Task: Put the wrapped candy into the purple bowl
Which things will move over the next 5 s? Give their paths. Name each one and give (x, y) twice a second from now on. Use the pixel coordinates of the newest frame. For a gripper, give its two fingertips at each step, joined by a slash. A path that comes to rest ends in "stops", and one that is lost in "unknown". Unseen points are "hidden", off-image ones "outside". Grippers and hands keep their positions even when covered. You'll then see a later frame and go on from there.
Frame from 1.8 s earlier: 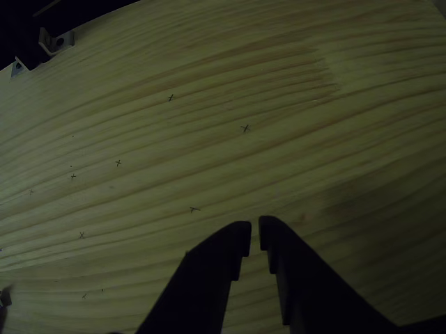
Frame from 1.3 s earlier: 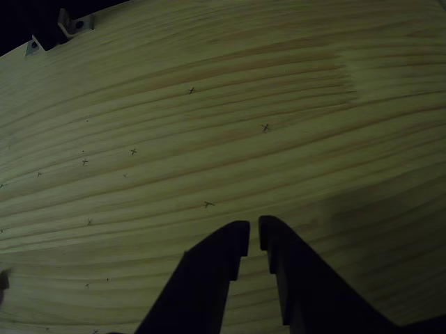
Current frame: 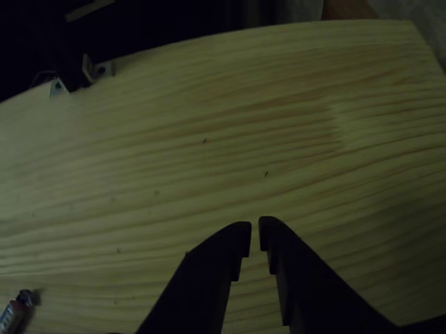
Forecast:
wrapped candy: (13, 316) (42, 236) (74, 173) (115, 180) (156, 187) (189, 180) (206, 169) (200, 186) (205, 202) (221, 203) (232, 203)
black gripper: (246, 223)/(264, 217) (246, 223)/(264, 217) (240, 222)/(264, 217) (210, 221)/(264, 217) (181, 219)/(265, 217) (167, 219)/(265, 217) (165, 219)/(265, 217) (162, 218)/(265, 217) (161, 218)/(264, 216) (198, 217)/(264, 216) (212, 217)/(264, 216)

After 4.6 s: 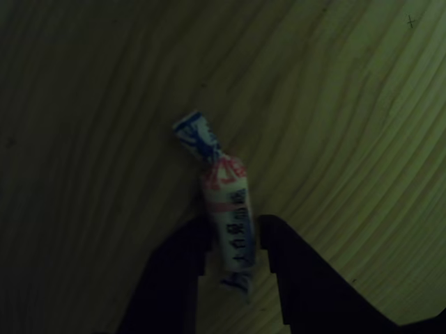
wrapped candy: (224, 203) (234, 203) (236, 207) (236, 207) (236, 207) (239, 206) (236, 207) (176, 212) hidden hidden hidden
black gripper: (207, 217)/(263, 216) (213, 217)/(264, 216) (214, 222)/(264, 220) (214, 222)/(264, 220) (214, 222)/(264, 220) (211, 222)/(264, 220) (210, 223)/(263, 220) (244, 225)/(263, 219) stops

